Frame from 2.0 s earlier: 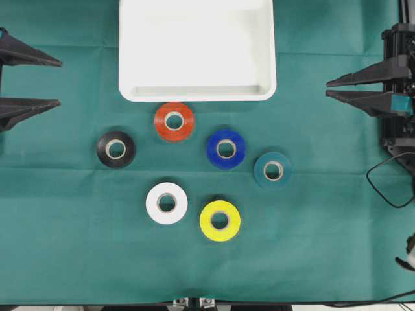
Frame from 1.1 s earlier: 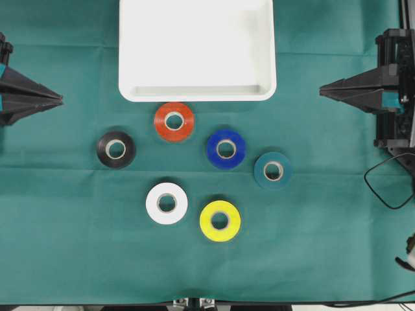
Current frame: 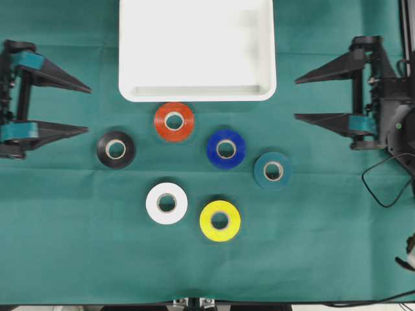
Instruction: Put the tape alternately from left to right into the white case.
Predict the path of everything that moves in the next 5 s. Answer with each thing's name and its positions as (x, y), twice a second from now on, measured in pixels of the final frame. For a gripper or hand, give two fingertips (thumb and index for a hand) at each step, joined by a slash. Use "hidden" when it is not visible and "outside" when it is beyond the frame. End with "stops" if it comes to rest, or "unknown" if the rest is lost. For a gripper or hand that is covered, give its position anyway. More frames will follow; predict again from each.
robot's left gripper: (93, 84)/(87, 138) (115, 93)/(111, 143) (134, 99)/(132, 146) (136, 99)/(135, 146) (136, 99)/(135, 146) (135, 99)/(134, 146) (136, 99)/(135, 146) (136, 99)/(135, 145) stops
robot's right gripper: (298, 120)/(297, 78) (274, 125)/(273, 86) (257, 129)/(257, 91) (249, 131)/(250, 94) (255, 144)/(254, 107) (272, 163)/(268, 126) (276, 164)/(273, 128) (276, 167)/(275, 134) (273, 173)/(272, 141) (267, 168)/(267, 148) (264, 164)/(264, 153)

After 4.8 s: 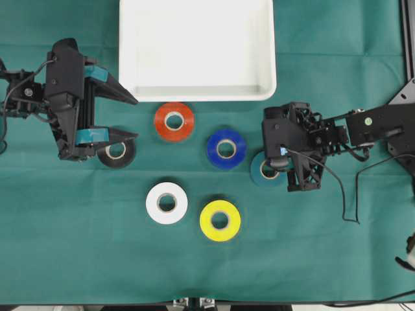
teal tape roll: (269, 169) (264, 169) (244, 129) (224, 87) (204, 45) (203, 33) (201, 22) (198, 22) (196, 28) stops
human hand: outside outside outside outside outside outside (279, 303)/(268, 284) (279, 303)/(267, 285) (281, 307)/(269, 294) outside outside
robot's right gripper: (266, 164)/(266, 153) (260, 163)/(260, 151) (256, 159)/(255, 147) (222, 96)/(223, 84) (202, 35)/(206, 23) (199, 7)/outside (200, 7)/outside (194, 17)/outside (194, 17)/outside (200, 40)/(210, 2) (218, 90)/(221, 49)

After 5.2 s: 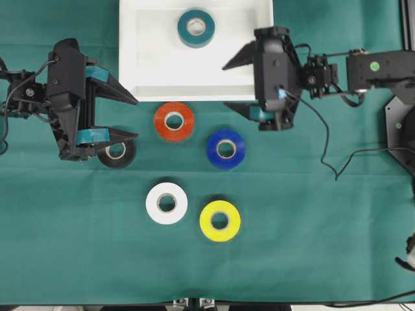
black tape roll: (116, 150) (116, 150) (116, 150) (116, 150) (116, 150) (116, 150) (116, 150) (114, 151) (115, 152) (122, 154) (135, 123)
robot's left gripper: (136, 97)/(136, 143) (136, 97)/(136, 143) (134, 104)/(134, 149) (122, 110)/(124, 153) (110, 112)/(114, 153) (110, 113)/(117, 152) (112, 115)/(120, 153) (114, 137)/(115, 140) (114, 138)/(114, 140) (125, 139)/(125, 142) (136, 109)/(137, 112)
robot's right gripper: (226, 107)/(226, 66) (235, 125)/(233, 84) (233, 125)/(231, 84) (233, 126)/(231, 85) (233, 126)/(230, 86) (230, 128)/(227, 87) stops

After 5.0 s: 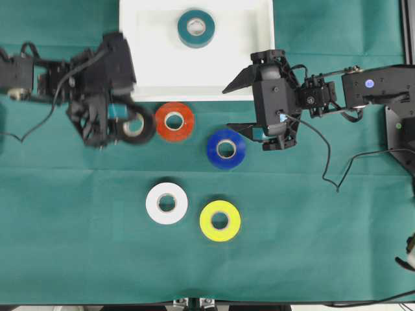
black tape roll: (135, 124) (141, 68) (148, 43) (151, 35) (155, 27) stops
robot's left gripper: (136, 110)/(137, 113) (140, 54)/(141, 57) (149, 28)/(149, 31) (150, 15)/(151, 18) outside/(153, 21) outside/(153, 21) (144, 5)/(151, 35) (142, 48)/(143, 80) (134, 98)/(132, 130) (134, 105)/(131, 136) (134, 105)/(131, 136)
robot's right gripper: (229, 129)/(226, 89) (229, 129)/(226, 89) (229, 129)/(227, 89) (229, 129)/(227, 89) (229, 128)/(227, 88) (229, 129)/(227, 89) (229, 129)/(227, 89) (229, 129)/(227, 89) (229, 129)/(227, 89) (229, 131)/(226, 91) (234, 171)/(227, 131)

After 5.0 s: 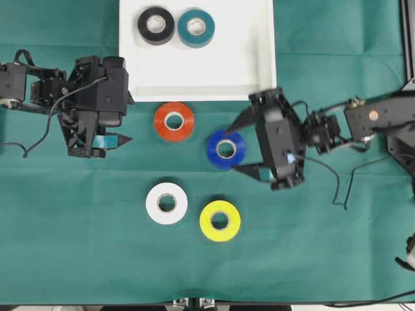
yellow tape roll: (220, 221) (220, 221) (220, 221) (220, 221) (220, 221) (220, 220) (221, 214) (225, 203) (224, 175) (230, 119) (235, 77)
robot's right gripper: (234, 171)/(227, 131) (245, 209)/(233, 169) (241, 213)/(230, 174) (224, 228)/(214, 190) (221, 228)/(212, 192) (216, 217)/(211, 190) (215, 209)/(212, 196) (221, 197)/(219, 183) (220, 168)/(219, 154) (226, 107)/(228, 93) (236, 49)/(240, 36)

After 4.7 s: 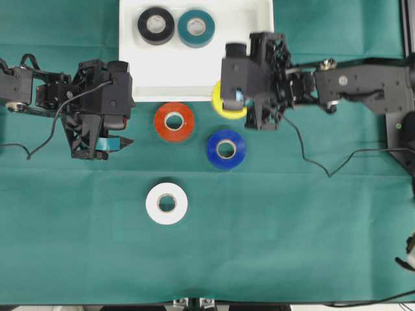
yellow tape roll: (232, 98) (237, 65) (243, 32) (242, 30) (240, 32) stops
robot's right gripper: (230, 86)/(232, 72) (241, 32)/(246, 20) (243, 23)/(249, 11) (243, 21)/(248, 9) (238, 32)/outside (239, 32)/outside (235, 38)/(249, 2) (228, 70)/(237, 30) (230, 115)/(231, 73) (234, 131)/(234, 90) (235, 137)/(234, 95)

